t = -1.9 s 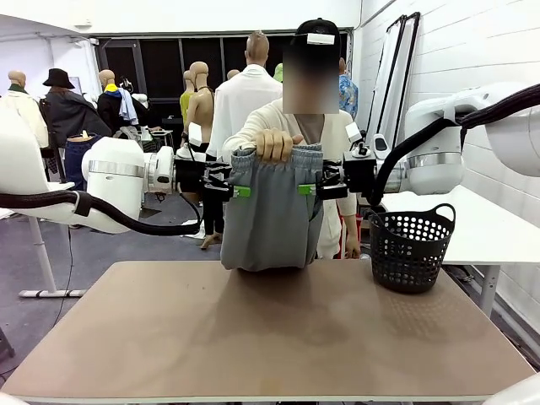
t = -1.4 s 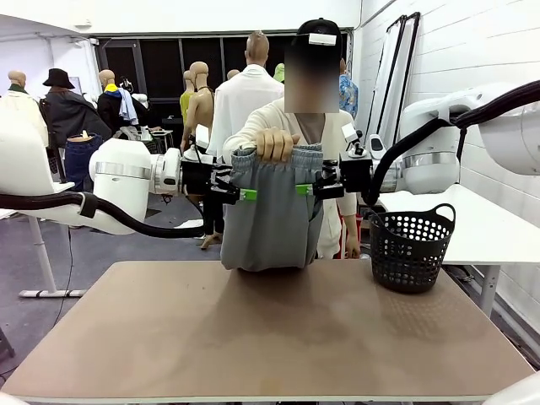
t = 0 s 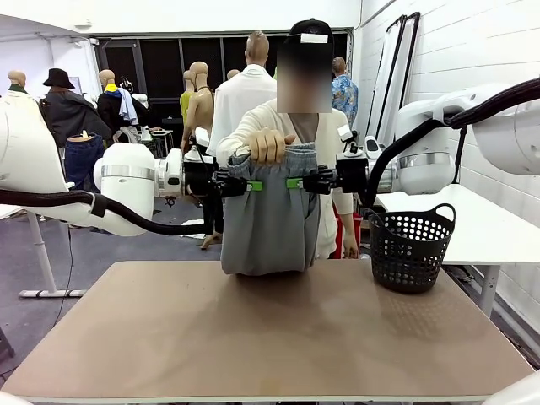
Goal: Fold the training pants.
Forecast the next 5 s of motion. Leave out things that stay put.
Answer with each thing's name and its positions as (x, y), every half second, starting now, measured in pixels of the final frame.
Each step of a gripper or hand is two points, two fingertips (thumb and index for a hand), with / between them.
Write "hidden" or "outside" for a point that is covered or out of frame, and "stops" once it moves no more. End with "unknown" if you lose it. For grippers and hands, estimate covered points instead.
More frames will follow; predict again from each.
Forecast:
hand on the right: (347, 255)/(353, 260) (344, 255)/(350, 259) (343, 255)/(349, 259) (346, 256)/(352, 260) (329, 255)/(330, 263) (310, 258)/(308, 268) (303, 251)/(300, 261) (300, 236)/(295, 246) (313, 212)/(305, 223) (315, 203)/(307, 213) (317, 193)/(308, 201)

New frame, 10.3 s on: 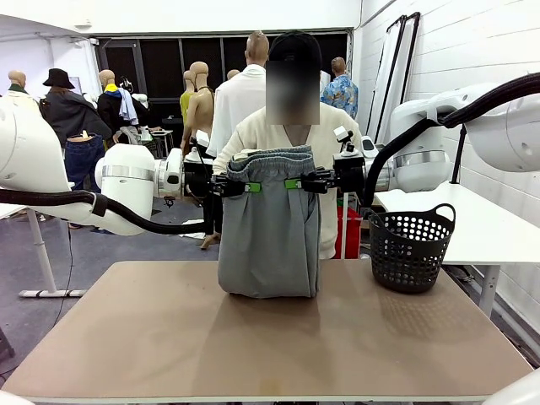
hand on the left: outside outside outside (248, 169)/(242, 178) (248, 154)/(241, 165) (248, 160)/(242, 170) (245, 155)/(240, 164) (240, 144)/(241, 151) (242, 147)/(242, 154) (281, 141)/(277, 152) (280, 152)/(279, 170)
hand on the right: outside outside outside outside (309, 163)/(308, 172) (304, 165)/(302, 175) (302, 156)/(300, 164) (299, 144)/(292, 147) (294, 154)/(289, 166) (291, 152)/(291, 164) (288, 150)/(282, 155)

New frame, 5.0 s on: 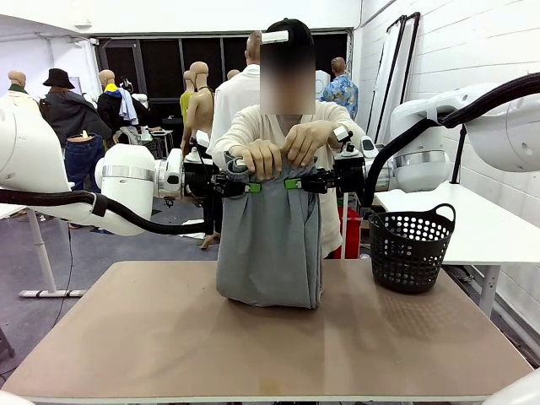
hand on the right: (288, 150)/(282, 155) (295, 148)/(293, 160) (318, 131)/(325, 130) (329, 174)/(336, 175) (340, 218)/(346, 221) (349, 253)/(354, 258) stops
robot's left gripper: (260, 187)/(260, 187) (260, 187)/(260, 187) (260, 187)/(260, 186) (260, 187)/(260, 186) (260, 187)/(260, 186) (260, 187)/(260, 186) (261, 187)/(260, 186) (262, 189)/(260, 183) (259, 192)/(256, 181) stops

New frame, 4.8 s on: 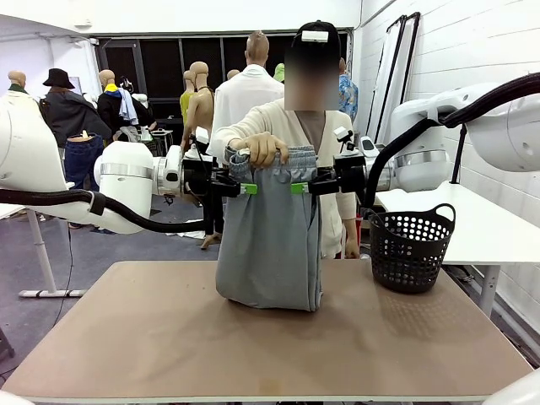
hand on the left: (284, 149)/(283, 164) (283, 149)/(282, 163) (282, 149)/(281, 163) (282, 151)/(283, 164) (282, 153)/(282, 166) (282, 154)/(281, 169) (282, 156)/(280, 171) (281, 156)/(279, 171) (281, 156)/(278, 171) (280, 157)/(276, 172) (280, 158)/(274, 173)
robot's left gripper: (257, 190)/(254, 178) (253, 189)/(250, 177) (249, 187)/(244, 176) (247, 187)/(241, 176) (244, 188)/(237, 176) (236, 189)/(227, 177) (235, 191)/(224, 179) (231, 188)/(220, 176) stops
robot's right gripper: (292, 180)/(291, 188) (298, 179)/(297, 187) (308, 181)/(305, 189) (310, 179)/(308, 188) (310, 179)/(307, 186) (312, 178)/(308, 186) (314, 181)/(310, 189) (318, 182)/(314, 192) (316, 182)/(309, 191) (312, 184)/(304, 192) (312, 185)/(302, 193)

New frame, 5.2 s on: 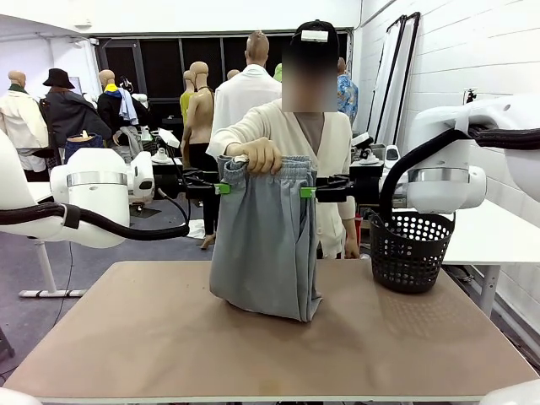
robot's left gripper: (229, 188)/(219, 176) (226, 185)/(216, 172) (226, 185)/(214, 171) (230, 188)/(220, 174) (233, 193)/(230, 177) (230, 189)/(232, 174) (229, 200)/(234, 186) (232, 202)/(237, 188) (234, 204)/(239, 190) (243, 201)/(246, 187) (250, 197)/(254, 185)
robot's right gripper: (313, 183)/(301, 192) (312, 182)/(297, 190) (314, 181)/(299, 191) (308, 180)/(296, 190) (304, 181)/(293, 190) (299, 189)/(295, 199) (301, 189)/(298, 198) (295, 190)/(294, 198) (291, 192)/(293, 200) (287, 194)/(289, 202) (280, 193)/(280, 200)

